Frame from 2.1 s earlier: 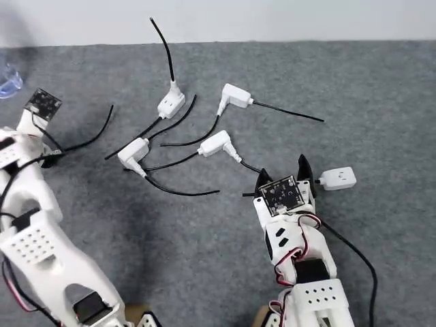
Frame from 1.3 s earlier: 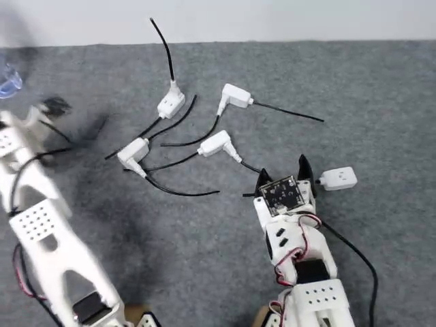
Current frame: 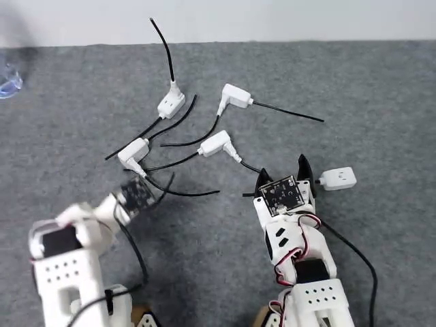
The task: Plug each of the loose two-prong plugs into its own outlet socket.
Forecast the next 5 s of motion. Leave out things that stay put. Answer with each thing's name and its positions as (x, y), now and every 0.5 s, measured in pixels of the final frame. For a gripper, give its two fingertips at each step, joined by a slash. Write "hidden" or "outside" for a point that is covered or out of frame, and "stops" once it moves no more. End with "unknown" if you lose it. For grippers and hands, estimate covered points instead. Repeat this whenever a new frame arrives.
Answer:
white outlet socket with black cord: (337, 178) (337, 178) (337, 178) (337, 178) (337, 178) (337, 178) (337, 178) (330, 173) (293, 176) (245, 198) (246, 246)
left gripper: (103, 224)/(112, 236) (102, 225)/(120, 235) (101, 224)/(128, 229) (96, 218)/(132, 212) (97, 218)/(136, 214) stops
right gripper: (263, 168)/(302, 154) (271, 165)/(312, 154) (286, 160)/(329, 153) (326, 155)/(364, 148) (338, 163)/(359, 139) (337, 174)/(351, 150) (336, 184)/(342, 162) (329, 184)/(331, 163) (294, 187)/(293, 165) (245, 210)/(246, 186) (246, 258)/(246, 234)

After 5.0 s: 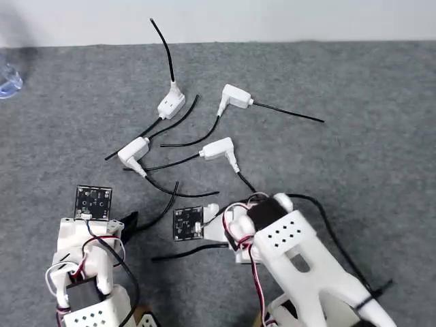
white outlet socket with black cord: (246, 246) (229, 230) (224, 216) (228, 205) (229, 194) stops
left gripper: (98, 217)/(138, 211) (98, 217)/(138, 211) (98, 217)/(138, 211) (98, 217)/(138, 211) (99, 217)/(138, 211) (99, 217)/(139, 211) (105, 209)/(145, 205) (144, 188)/(179, 198) (196, 175)/(221, 201) (212, 179)/(231, 204) (219, 181)/(236, 206)
right gripper: (246, 258)/(246, 234) (232, 240)/(227, 219) (229, 227)/(230, 197) (233, 216)/(247, 172) (237, 204)/(261, 145) (244, 197)/(279, 126) (261, 195)/(314, 135) (280, 195)/(348, 164) (287, 188)/(359, 163) (297, 182)/(373, 165) (297, 182)/(373, 165)

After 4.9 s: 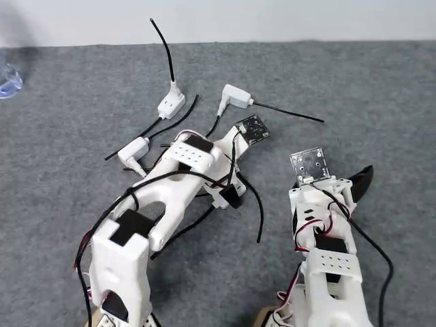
white outlet socket with black cord: (228, 193) (225, 193) (220, 210) (215, 238) (215, 243) stops
left gripper: (218, 181)/(237, 206) (221, 181)/(230, 207) (220, 198)/(224, 223) (217, 225)/(218, 249) (211, 227)/(215, 252) (171, 224)/(183, 252) (105, 226)/(124, 252) (96, 230)/(113, 251) (98, 229)/(112, 253) (99, 225)/(109, 249) (105, 228)/(113, 253)
right gripper: (297, 182)/(373, 165) (297, 182)/(373, 164) (297, 182)/(373, 164) (297, 183)/(373, 164) (294, 185)/(370, 162) (292, 187)/(369, 162) stops

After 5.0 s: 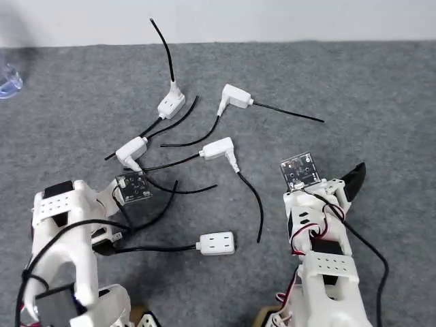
white two-prong plug with black cord: (113, 238) (112, 235) (108, 222) (144, 202) (225, 191) (227, 207) stops
left gripper: (105, 228)/(113, 253) (106, 227)/(112, 248) (103, 215)/(107, 231) (140, 195)/(144, 210) (223, 184)/(226, 199) (214, 194)/(221, 212) (159, 179)/(177, 191) (103, 193)/(125, 190) (78, 195)/(100, 185) (75, 194)/(98, 183) (81, 191)/(105, 182)
right gripper: (290, 187)/(364, 162) (290, 187)/(364, 162) (289, 188)/(363, 161) (295, 186)/(369, 166) (310, 181)/(385, 177) (310, 181)/(385, 177) (300, 181)/(373, 170) (272, 191)/(324, 156) (248, 212)/(263, 161) (244, 220)/(245, 182) (234, 216)/(230, 189)

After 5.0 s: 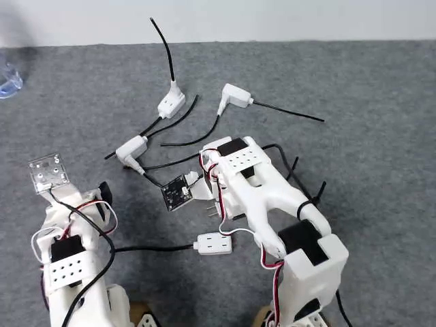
white two-prong plug with black cord: (227, 207) (227, 207) (227, 207) (228, 207) (229, 206) (229, 209) (229, 214) (227, 219) (223, 219) (215, 218) (216, 237)
left gripper: (81, 191)/(105, 182) (86, 189)/(109, 181) (86, 189)/(109, 181) (92, 186)/(116, 179) (98, 184)/(122, 177) (127, 186)/(154, 184) (162, 190)/(194, 197) (162, 189)/(198, 204) (163, 190)/(200, 206) (165, 188)/(202, 204) (165, 184)/(201, 202)
right gripper: (234, 216)/(230, 189) (234, 215)/(229, 191) (228, 215)/(224, 200) (229, 214)/(226, 199) (230, 213)/(228, 198) (229, 216)/(229, 201) (227, 223)/(231, 206) (225, 227)/(230, 211) (221, 227)/(226, 211) (213, 225)/(218, 210) (215, 244)/(218, 228)

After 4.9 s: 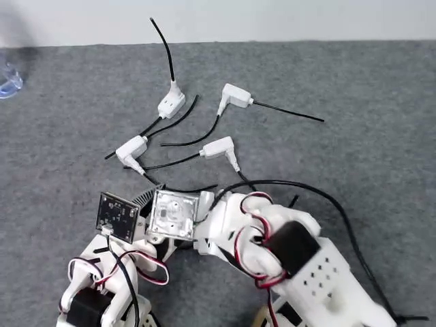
white two-prong plug with black cord: (214, 237) (221, 235) (217, 233) (220, 232) (223, 232) (226, 231) (229, 230) (230, 231) (223, 236) (225, 238) (227, 222)
left gripper: (165, 184)/(201, 202) (165, 184)/(201, 201) (165, 186)/(200, 199) (141, 194)/(171, 200) (118, 202)/(141, 202) (109, 206)/(130, 202) stops
right gripper: (213, 245)/(216, 229) (220, 243)/(223, 227) (216, 241)/(219, 225) (221, 240)/(220, 225) (226, 239)/(222, 225) (229, 238)/(224, 224) (231, 237)/(226, 223) (232, 238)/(228, 224) (227, 243)/(221, 230) (229, 245)/(224, 231) (230, 229)/(226, 215)

